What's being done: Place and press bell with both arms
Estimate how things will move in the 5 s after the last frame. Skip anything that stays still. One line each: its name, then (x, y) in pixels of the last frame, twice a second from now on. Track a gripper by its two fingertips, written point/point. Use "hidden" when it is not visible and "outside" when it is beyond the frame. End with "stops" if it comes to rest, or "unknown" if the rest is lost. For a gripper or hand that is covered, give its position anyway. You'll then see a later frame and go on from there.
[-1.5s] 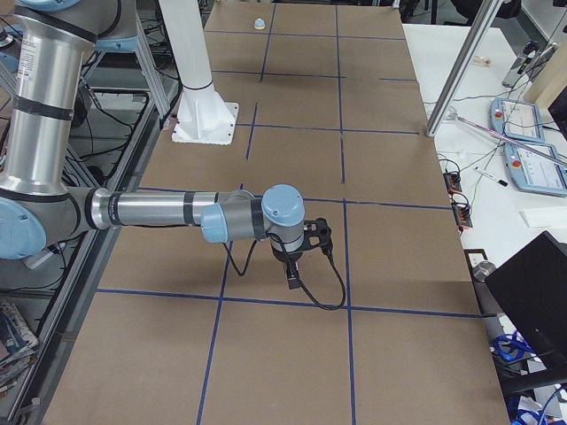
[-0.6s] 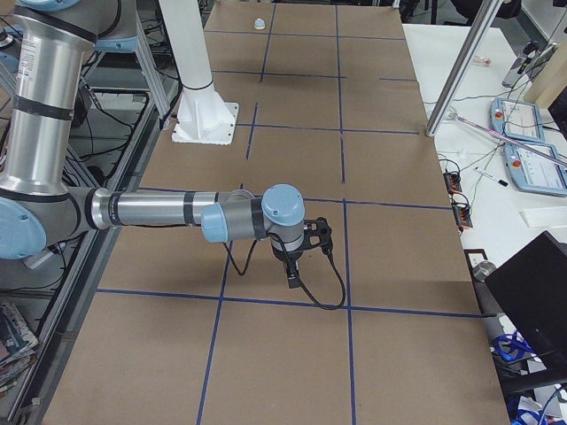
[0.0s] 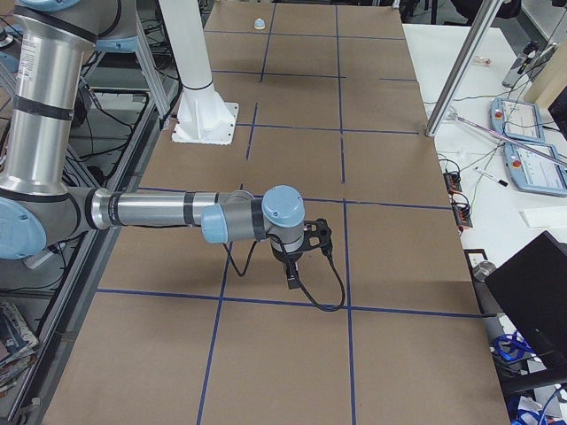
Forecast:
small blue and white bell: (260, 24) (260, 24) (260, 24) (260, 24) (260, 24) (260, 24) (260, 24) (260, 24) (260, 26) (268, 37) (278, 53)
robot's left gripper: outside outside/(292, 2) (288, 9)/(284, 17) (274, 13)/(271, 20) (266, 19)/(263, 26) (261, 22)/(257, 30) (258, 24)/(254, 31) (258, 25)/(253, 33) (258, 30)/(254, 35) (262, 34)/(260, 38) (277, 58)/(275, 61)

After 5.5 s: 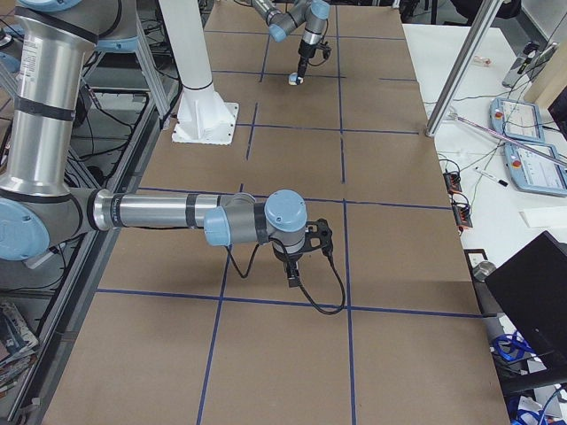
small blue and white bell: (295, 79) (313, 107) (317, 115) (319, 121) (320, 127) stops
robot's left gripper: (296, 86)/(296, 92) (312, 111)/(314, 118) (318, 122)/(319, 130) (318, 127)/(320, 136) (324, 121)/(326, 132) (329, 100)/(331, 109) (320, 65)/(322, 70) (312, 36)/(312, 41) (310, 21)/(309, 28) (309, 17)/(307, 25) (308, 17)/(307, 24)
robot's right gripper: (287, 251)/(293, 281) (287, 254)/(292, 283) (286, 252)/(291, 282) (288, 250)/(293, 279) (290, 245)/(295, 274) (307, 200)/(310, 226) (316, 149)/(315, 169) (315, 120)/(311, 135) (320, 116)/(319, 118) (323, 117)/(323, 117) (323, 123)/(323, 123)

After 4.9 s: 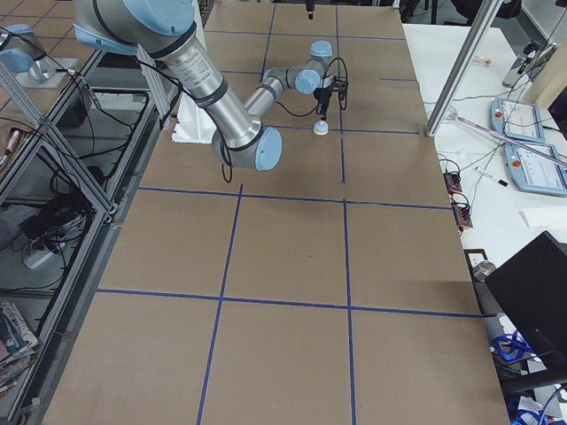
robot's left gripper: (309, 17)/(307, 24) (308, 16)/(307, 24) (308, 16)/(307, 23) (308, 16)/(307, 24) (307, 16)/(305, 24) (305, 6)/(300, 15) outside/(297, 1) outside stops
robot's right gripper: (323, 121)/(323, 121) (321, 125)/(321, 125) (320, 125)/(320, 125) (322, 118)/(322, 118) (315, 137)/(315, 140) (313, 179)/(311, 199) (299, 236)/(300, 266) (287, 254)/(289, 285) stops

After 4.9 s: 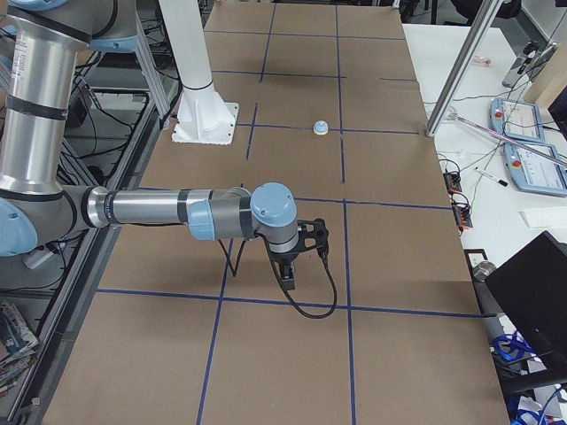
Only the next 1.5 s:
robot's right gripper: (287, 252)/(290, 283) (288, 251)/(292, 282) (297, 245)/(302, 274) (300, 244)/(305, 274)

